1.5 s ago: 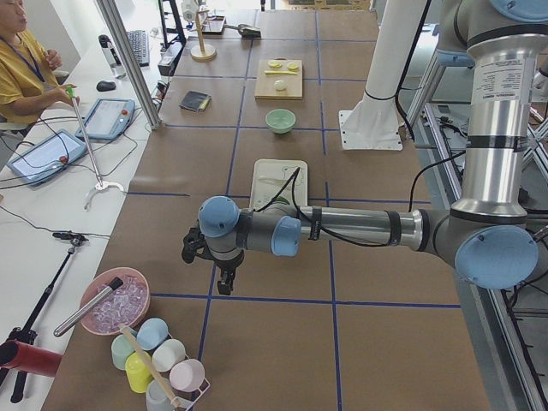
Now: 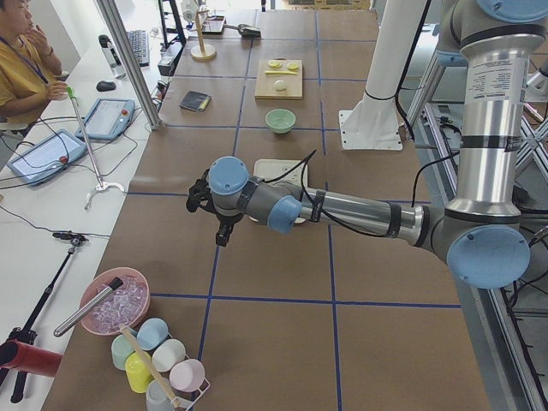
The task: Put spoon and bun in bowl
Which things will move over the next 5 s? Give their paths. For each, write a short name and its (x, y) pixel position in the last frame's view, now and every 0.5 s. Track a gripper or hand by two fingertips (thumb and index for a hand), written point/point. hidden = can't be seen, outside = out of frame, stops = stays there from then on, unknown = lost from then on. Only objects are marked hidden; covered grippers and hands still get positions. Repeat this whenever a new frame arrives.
white spoon: (277, 181) (277, 181) (277, 181) (277, 181) (277, 181) (277, 180) (275, 167) (273, 154) (272, 134) (272, 113) hidden
left gripper: (220, 246)/(223, 242) (238, 219)/(240, 216) (255, 193)/(257, 189) (264, 181)/(266, 178) (266, 183)/(268, 180) (267, 184)/(269, 182) (266, 170)/(267, 168) (264, 156)/(266, 153) (265, 137)/(267, 135) (266, 118)/(268, 115) (263, 123)/(264, 120)
right gripper: (262, 11)/(264, 10) (262, 12)/(264, 11) (263, 13)/(264, 12) (263, 14)/(265, 14) (263, 16)/(265, 15) (263, 17)/(265, 16) (263, 18)/(266, 17) (264, 18)/(266, 17) (263, 19)/(266, 19) (263, 21)/(265, 20) (262, 28)/(265, 27)
hand on the left: (28, 33)/(31, 26) (28, 32)/(31, 24) (28, 31)/(32, 23) (28, 32)/(32, 24) (28, 33)/(33, 26) (27, 34)/(34, 29) (29, 34)/(38, 29) (30, 34)/(42, 29) (30, 35)/(40, 31) (31, 37)/(37, 32) (30, 37)/(36, 33)

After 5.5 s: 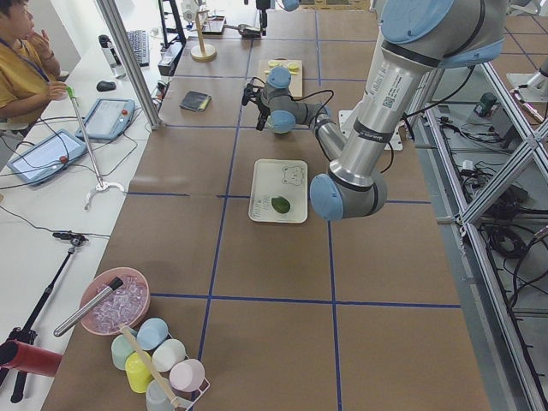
left gripper: (259, 131)/(260, 128) (255, 136)/(257, 133) (251, 141)/(253, 138) (250, 142)/(253, 140) (250, 143)/(253, 140) (250, 143)/(253, 140) (249, 142)/(252, 140) (251, 144)/(253, 142) (253, 146)/(255, 144) (249, 151)/(252, 148) (244, 158)/(247, 155)
right gripper: (262, 36)/(265, 34) (272, 55)/(275, 53) (283, 74)/(286, 71) (283, 80)/(286, 77) (281, 82)/(284, 79) (279, 85)/(282, 81) (277, 80)/(279, 77) (280, 93)/(283, 91) (283, 108)/(287, 105) (276, 99)/(280, 96) (269, 87)/(273, 85)

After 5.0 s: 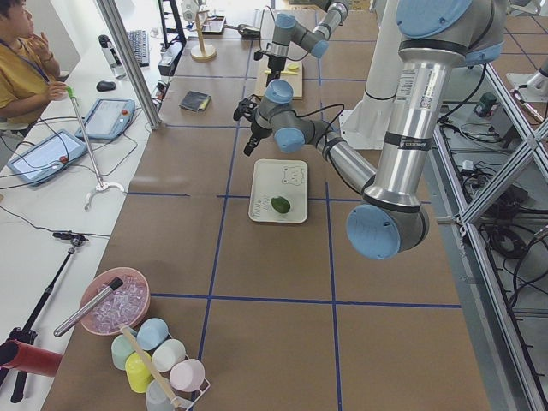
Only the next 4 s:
left gripper: (246, 155)/(249, 152) (220, 201)/(218, 195) (205, 240)/(201, 232) (213, 265)/(210, 257) (220, 287)/(219, 280) (227, 296)/(227, 290) (234, 305)/(235, 299) (232, 303)/(233, 297) (229, 300)/(230, 294)
right gripper: (270, 90)/(273, 87) (262, 54)/(265, 52) (258, 30)/(260, 28) outside outside outside outside outside outside
hand on the right: (65, 84)/(69, 89) (65, 84)/(69, 89) (65, 84)/(69, 89) (65, 84)/(69, 89) (65, 84)/(69, 89) (65, 84)/(69, 89) (64, 84)/(69, 89) (49, 63)/(53, 62) (33, 41)/(36, 33)
hand on the left: (28, 38)/(34, 33) (28, 38)/(34, 33) (29, 38)/(34, 33) (29, 38)/(35, 32) (31, 39)/(37, 33) (41, 47)/(49, 43) (51, 54)/(61, 53) (62, 56)/(70, 56) (72, 56)/(80, 58)

